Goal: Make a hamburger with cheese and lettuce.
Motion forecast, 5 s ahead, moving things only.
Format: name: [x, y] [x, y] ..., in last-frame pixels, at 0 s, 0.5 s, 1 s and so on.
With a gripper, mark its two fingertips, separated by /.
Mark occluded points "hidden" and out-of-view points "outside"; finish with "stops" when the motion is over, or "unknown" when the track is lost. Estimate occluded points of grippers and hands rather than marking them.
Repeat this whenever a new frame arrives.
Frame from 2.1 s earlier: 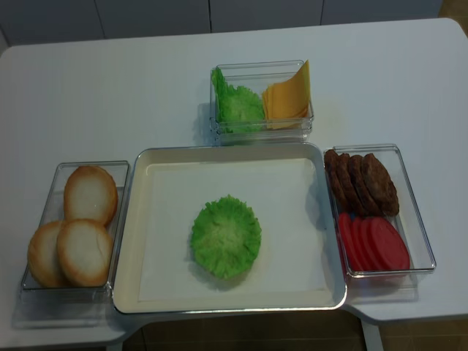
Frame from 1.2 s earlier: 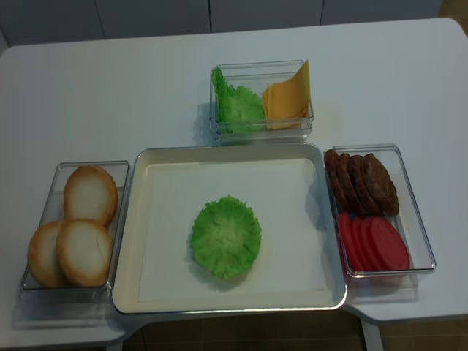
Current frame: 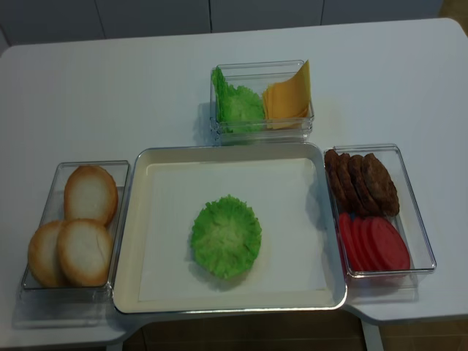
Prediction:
black robot gripper: outside outside outside [443, 206]/[462, 206] [420, 134]/[442, 134] [400, 162]/[421, 163] [380, 191]/[401, 192] [360, 217]/[380, 219] [343, 234]/[359, 236] [339, 240]/[352, 242] [344, 238]/[353, 239]

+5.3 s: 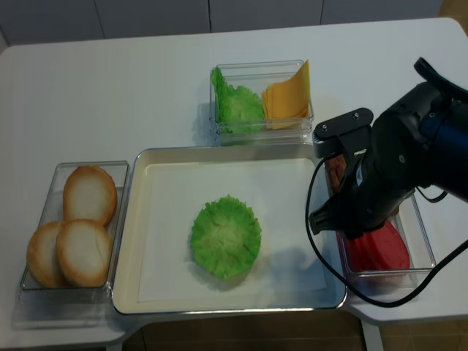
red tomato slice: [352, 243] [357, 231] [349, 213] [325, 185] [286, 178] [259, 196] [249, 204] [243, 211] [240, 216] [227, 232] [226, 232]
black robot gripper: [347, 237]/[354, 237] [351, 221]/[359, 220] [344, 201]/[352, 199] [319, 174]/[327, 171] [281, 172]/[289, 168] [252, 195]/[260, 191] [243, 204]/[250, 200] [237, 211]/[245, 206] [234, 216]/[241, 211] [215, 239]/[253, 206] [271, 193]/[313, 170]

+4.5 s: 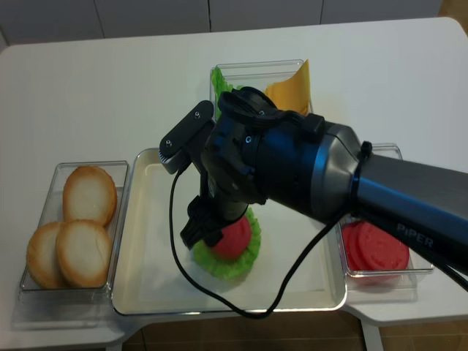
black robot gripper: [213, 241]/[251, 208] [269, 195]/[311, 171] [324, 149]/[371, 135] [396, 124]/[450, 121] outside outside outside outside outside outside outside

